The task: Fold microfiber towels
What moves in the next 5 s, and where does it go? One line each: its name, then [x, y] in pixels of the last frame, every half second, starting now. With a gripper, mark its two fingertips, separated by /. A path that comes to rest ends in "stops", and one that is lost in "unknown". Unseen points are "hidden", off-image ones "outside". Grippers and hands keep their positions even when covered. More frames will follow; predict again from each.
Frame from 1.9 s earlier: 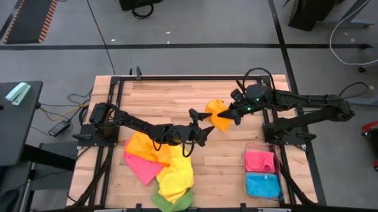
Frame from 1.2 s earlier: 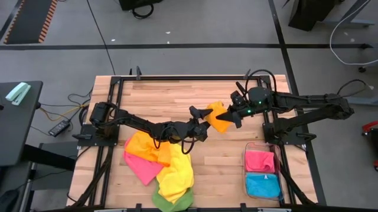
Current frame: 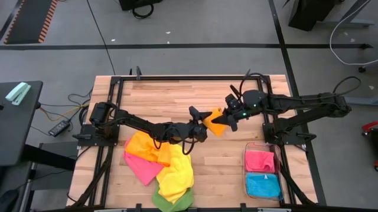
orange microfiber towel: [216, 122] [215, 132] [211, 135] [206, 134] [198, 135] [198, 138] [199, 139] [200, 138] [202, 138] [205, 155] [208, 166]
robot's left gripper: [212, 112]/[214, 120] [213, 125]/[213, 126] [205, 127]/[205, 129] [199, 136]/[199, 137] [197, 138]/[197, 139] [195, 141]/[195, 142] [197, 142]/[197, 143] [200, 140]/[199, 141] [199, 138]/[198, 141] [193, 156]/[191, 159] [183, 163]/[182, 164]
robot's right gripper: [212, 121]/[212, 121] [218, 131]/[219, 128] [224, 131]/[224, 121] [219, 135]/[220, 124] [211, 139]/[211, 126] [209, 142]/[209, 129] [206, 142]/[206, 130] [206, 144]/[205, 132] [207, 139]/[207, 138] [211, 155]/[211, 154] [214, 168]/[214, 167]

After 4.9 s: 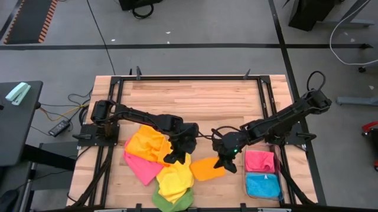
orange microfiber towel: [208, 168] [207, 158] [207, 148] [208, 141] [207, 137] [207, 137] [207, 137] stops
robot's left gripper: [184, 163]/[183, 164] [178, 154]/[178, 154] [178, 146]/[178, 146] [179, 148]/[178, 148] [182, 147]/[181, 148] stops
robot's right gripper: [214, 167]/[214, 167] [211, 160]/[211, 160] [212, 146]/[212, 145] [212, 139]/[213, 135] [216, 127]/[219, 123] [215, 135]/[214, 128] [210, 143]/[206, 135] [212, 145]/[208, 137] [209, 145]/[206, 138] [208, 140]/[207, 138] [212, 140]/[212, 140]

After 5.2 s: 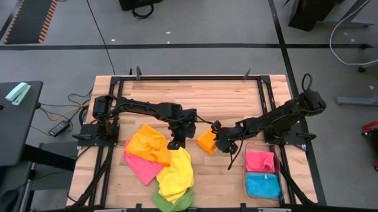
robot's right gripper: [214, 141]/[214, 140] [218, 146]/[215, 141] [215, 152]/[211, 147] [210, 152]/[207, 147] [209, 148]/[206, 144] [207, 150]/[205, 146] [207, 151]/[205, 148] [210, 145]/[208, 142] [212, 144]/[210, 141] [210, 140]/[209, 137] [212, 135]/[211, 132]

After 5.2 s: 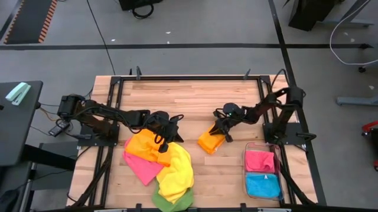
robot's right gripper: [211, 135]/[210, 133] [210, 138]/[210, 137] [209, 141]/[208, 139] [201, 142]/[201, 140] [200, 142]/[199, 140] [200, 142]/[200, 140] [200, 140]/[200, 139] [211, 139]/[211, 137] [215, 142]/[216, 135] [210, 140]/[205, 135] [205, 141]/[202, 135]

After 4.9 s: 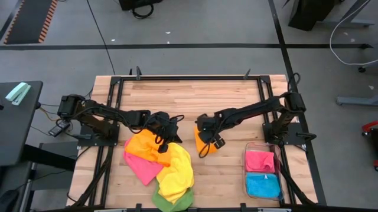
orange microfiber towel: [206, 140] [205, 139] [205, 138] [205, 138] [204, 138] [202, 143] [203, 147] [203, 146] [202, 145] [201, 144] [201, 141]
robot's left gripper: [182, 142]/[182, 143] [182, 142]/[182, 143] [182, 142]/[182, 143] [182, 142]/[182, 143] [182, 142]/[182, 143] [184, 142]/[183, 142] [190, 145]/[190, 145] [198, 145]/[198, 146] [200, 149]/[200, 150] stops
robot's right gripper: [206, 139]/[202, 133] [205, 153]/[202, 146] [206, 157]/[203, 148] [209, 155]/[206, 145] [209, 150]/[207, 145] [207, 153]/[206, 152] [208, 158]/[207, 157] [207, 157]/[207, 156] [206, 155]/[206, 154] [205, 147]/[205, 146] [203, 142]/[202, 141]

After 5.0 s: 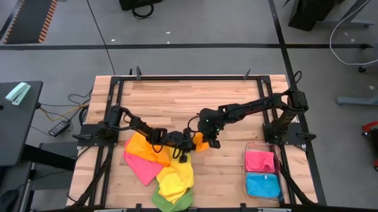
robot's left gripper: [198, 149]/[198, 150] [198, 150]/[198, 151] [194, 145]/[194, 146] [195, 144]/[195, 145] [196, 141]/[196, 142] [196, 141]/[196, 142] [196, 142]/[196, 143] [194, 145]/[194, 146] [200, 137]/[200, 138] [195, 139]/[195, 139] [193, 138]/[193, 139]
robot's right gripper: [203, 142]/[202, 141] [202, 140]/[202, 139] [203, 142]/[203, 140] [204, 142]/[203, 141] [204, 144]/[203, 143] [201, 138]/[200, 137] [201, 134]/[200, 133] [201, 135]/[200, 129] [199, 138]/[198, 132] [201, 135]/[200, 129] [201, 144]/[199, 137]

